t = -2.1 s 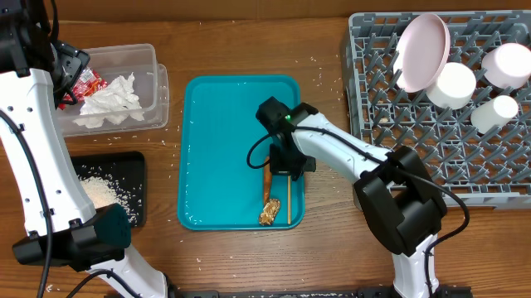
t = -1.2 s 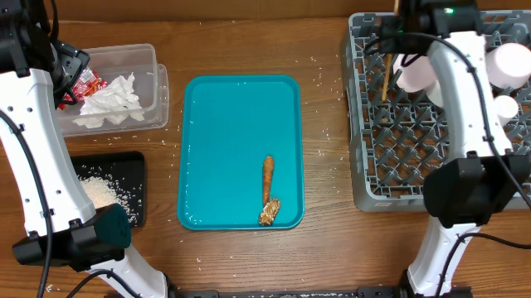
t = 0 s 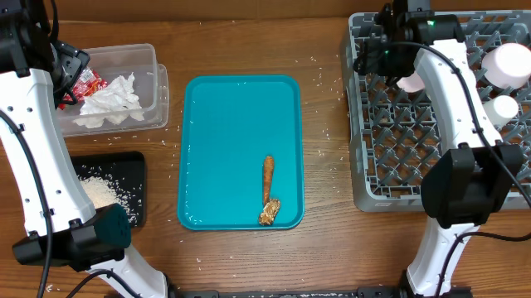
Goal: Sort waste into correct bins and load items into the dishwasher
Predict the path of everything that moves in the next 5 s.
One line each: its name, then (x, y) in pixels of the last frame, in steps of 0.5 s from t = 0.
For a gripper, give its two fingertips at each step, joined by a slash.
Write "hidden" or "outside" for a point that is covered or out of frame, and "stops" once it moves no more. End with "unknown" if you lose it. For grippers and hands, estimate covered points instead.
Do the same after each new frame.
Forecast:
robot's left gripper: (44, 120)/(69, 74) (44, 120)/(69, 74) (44, 120)/(69, 74) (44, 120)/(69, 74) (44, 120)/(69, 74) (44, 120)/(69, 74) (48, 118)/(72, 72) (138, 99)/(173, 64) (238, 157)/(280, 146) (246, 183)/(284, 175) (245, 177)/(281, 174)
robot's right gripper: (357, 67)/(382, 68) (294, 108)/(318, 107) (250, 169)/(286, 165) (254, 176)/(286, 172) (258, 135)/(298, 132) (434, 37)/(475, 66) outside outside stops

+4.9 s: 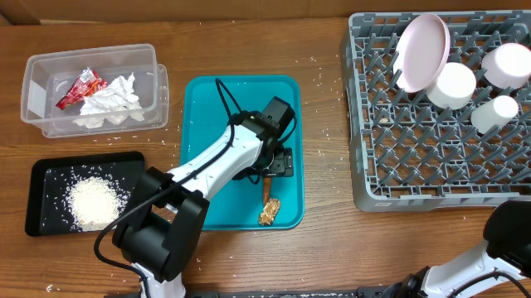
orange carrot: (267, 178) (267, 178) (267, 178) (264, 179) (240, 167) (167, 155) (104, 168) (102, 183) (109, 188) stops
robot's left gripper: (246, 174)/(282, 171) (245, 181)/(278, 179) (245, 180)/(272, 178) (253, 179)/(265, 178) (241, 176)/(248, 175) (169, 148)/(175, 144) (95, 173)/(99, 167) (93, 195)/(104, 177) (128, 169)/(141, 152) (244, 169)/(281, 169) (255, 196)/(286, 206)

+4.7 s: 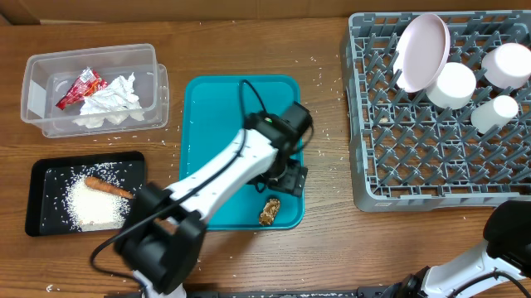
brown food scrap: (269, 212) (269, 212) (268, 212) (242, 190) (199, 145) (193, 140) (193, 140) (193, 140) (193, 140) (195, 141) (198, 142)
robot's left gripper: (258, 183)/(293, 190) (251, 202)/(281, 211) (260, 206)/(276, 211) (245, 198)/(259, 200) (151, 145)/(168, 137) (124, 145)/(137, 134) (179, 139)/(212, 128) (174, 135)/(202, 126) (184, 138)/(210, 131) (187, 142)/(212, 137) (194, 144)/(214, 139)

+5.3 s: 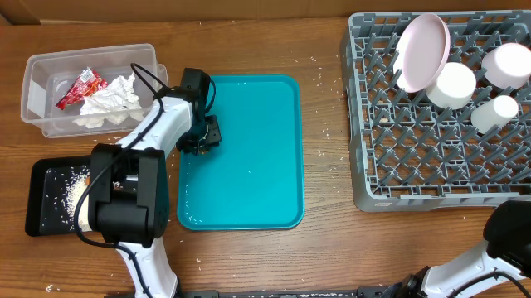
brown food scrap: (200, 143) (182, 128) (134, 129) (111, 150) (121, 173) (124, 180) stops
robot's left gripper: (198, 148)/(211, 144) (188, 132)/(203, 127) (117, 127)/(130, 119) (76, 153)/(89, 141) (69, 172)/(80, 160) (48, 171)/(63, 150) (106, 243)/(138, 202) (122, 268)/(149, 225) (131, 174)/(175, 169) (143, 167)/(187, 171) (143, 170)/(189, 173)

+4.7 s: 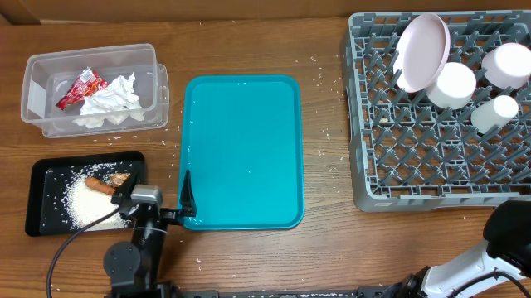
robot's right gripper: outside outside outside outside outside outside (434, 61)/(463, 91) (406, 130)/(435, 149) (403, 156)/(435, 167) (394, 164)/(434, 167) (386, 167)/(427, 166)

